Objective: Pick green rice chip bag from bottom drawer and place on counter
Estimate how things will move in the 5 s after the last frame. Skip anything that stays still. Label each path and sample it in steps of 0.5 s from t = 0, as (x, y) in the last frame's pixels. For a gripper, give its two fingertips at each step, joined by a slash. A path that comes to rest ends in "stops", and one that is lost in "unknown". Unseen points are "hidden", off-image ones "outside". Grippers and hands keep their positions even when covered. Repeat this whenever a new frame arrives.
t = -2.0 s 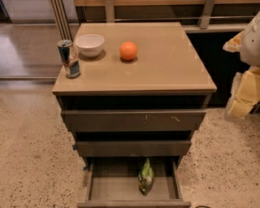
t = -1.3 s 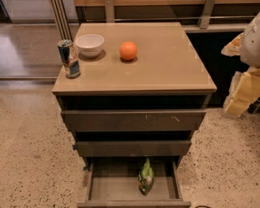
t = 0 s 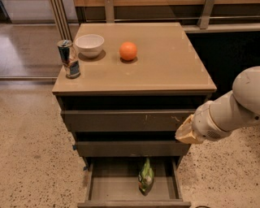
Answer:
robot gripper with yellow fingers: (176, 133)/(176, 138) (168, 151)/(168, 155) (160, 169)/(160, 172) (154, 181)/(154, 185) (152, 185)/(152, 189) (155, 180)/(155, 184) (155, 174)/(155, 178) (155, 169)/(154, 172) (155, 168)/(155, 171) (155, 168)/(154, 176) (156, 162)/(149, 187)

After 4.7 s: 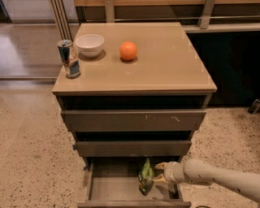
robot gripper with yellow fingers: (155, 167)/(153, 180) (157, 160)/(147, 191) (156, 159)/(142, 195) (155, 160)/(139, 194) (156, 159)/(139, 191) (155, 161)/(139, 188) (154, 163)/(139, 185) (148, 168)/(142, 178) (146, 171)/(143, 176) (147, 171)/(144, 175) (147, 168)/(145, 173)

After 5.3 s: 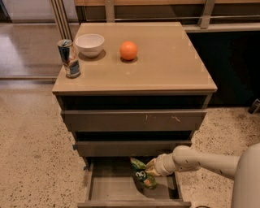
green rice chip bag: (143, 173) (142, 174) (141, 178) (138, 176) (133, 173) (130, 165) (128, 156) (126, 147) (124, 137) (125, 123) (134, 102)
robot gripper with yellow fingers: (146, 167)/(145, 171) (145, 165)/(143, 170) (144, 168)/(143, 173) (141, 166)/(140, 170) (136, 162)/(135, 166) (133, 154)/(133, 159) (131, 146)/(130, 151) (129, 136)/(128, 141) (128, 126)/(127, 131) (130, 111)/(129, 117) (141, 87)/(139, 93)

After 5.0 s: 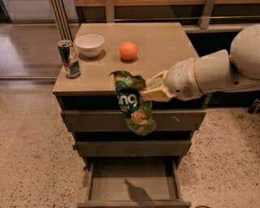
green rice chip bag: (134, 102) (147, 72) (158, 41) (155, 40) (151, 37) (147, 40) (144, 45) (142, 48) (141, 51) (141, 53) (142, 53)
robot gripper with yellow fingers: (141, 87)/(139, 93) (156, 53)/(154, 60) (168, 22)/(165, 28) (166, 21)/(163, 27) (161, 20)/(158, 26) (155, 23)/(153, 28) (151, 28)/(149, 34) (149, 32)/(148, 37) (149, 35)/(148, 41) (150, 38)/(148, 45) (152, 40)/(149, 47)

